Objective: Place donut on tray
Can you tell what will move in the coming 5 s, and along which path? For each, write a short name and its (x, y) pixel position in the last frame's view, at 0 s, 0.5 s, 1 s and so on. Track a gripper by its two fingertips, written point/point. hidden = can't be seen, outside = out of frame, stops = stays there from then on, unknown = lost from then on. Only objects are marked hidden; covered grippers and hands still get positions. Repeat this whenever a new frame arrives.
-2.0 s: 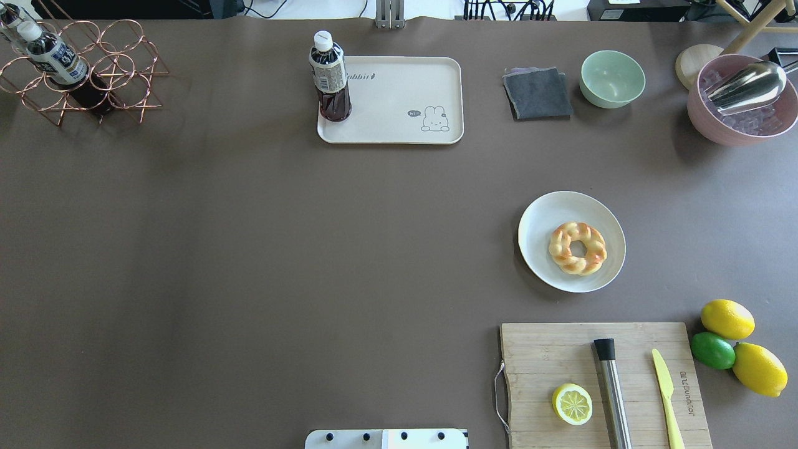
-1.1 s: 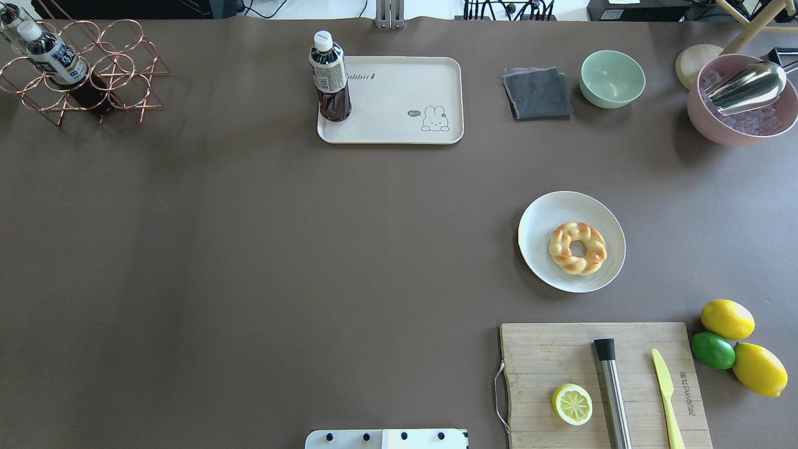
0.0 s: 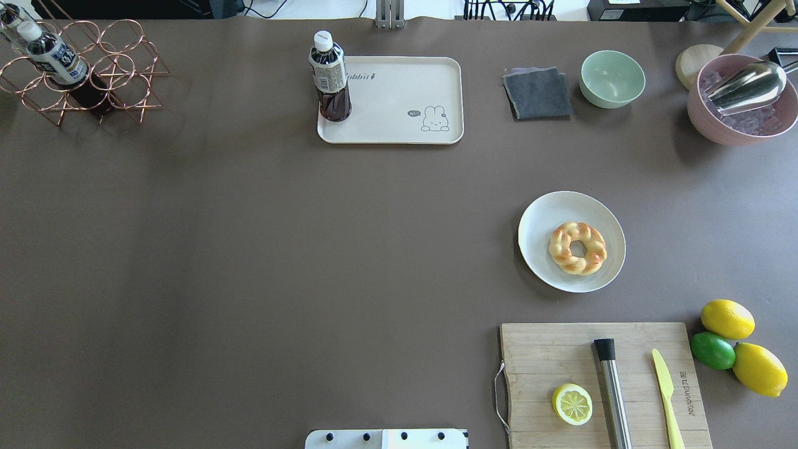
black robot gripper: outside outside outside outside outside outside outside (733, 144)/(787, 149) (644, 174)/(692, 179) (609, 218)/(653, 223) (607, 231)/(650, 236)

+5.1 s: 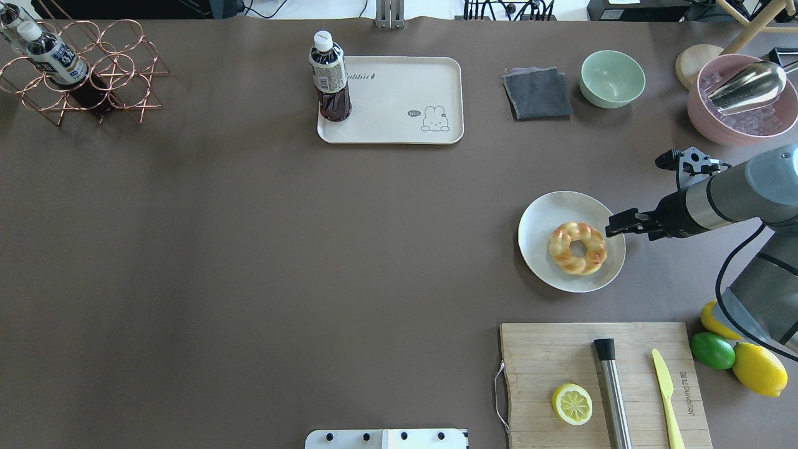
braided golden donut: (577, 248) (577, 248) (576, 238) (572, 223) (533, 160) (493, 97) (450, 78) (424, 90) (415, 100) stops
round white plate: (571, 242) (571, 242) (571, 229) (568, 211) (528, 148) (488, 84) (445, 64) (421, 77) (413, 88) (409, 90) (408, 91)
black robot gripper: (607, 232)/(650, 237) (611, 232)/(628, 235) (615, 225)/(624, 227) (614, 214)/(619, 216) (574, 158)/(579, 160) (534, 102)/(538, 105) (489, 86)/(492, 89) (459, 99)/(462, 103) (445, 106)/(453, 114) (437, 102)/(453, 117) (426, 88)/(459, 118)

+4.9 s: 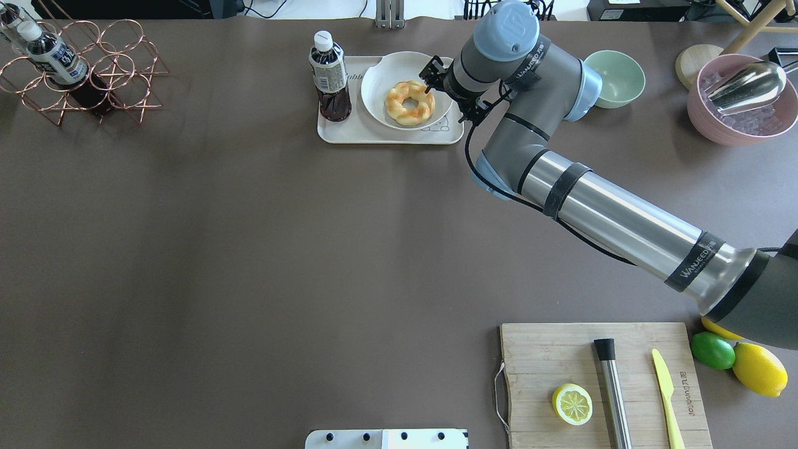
black robot gripper: (426, 91)/(459, 121) (421, 70)/(457, 102) (538, 52)/(580, 88) (640, 97)/(693, 111) (718, 127)/(777, 123) outside outside outside outside outside outside

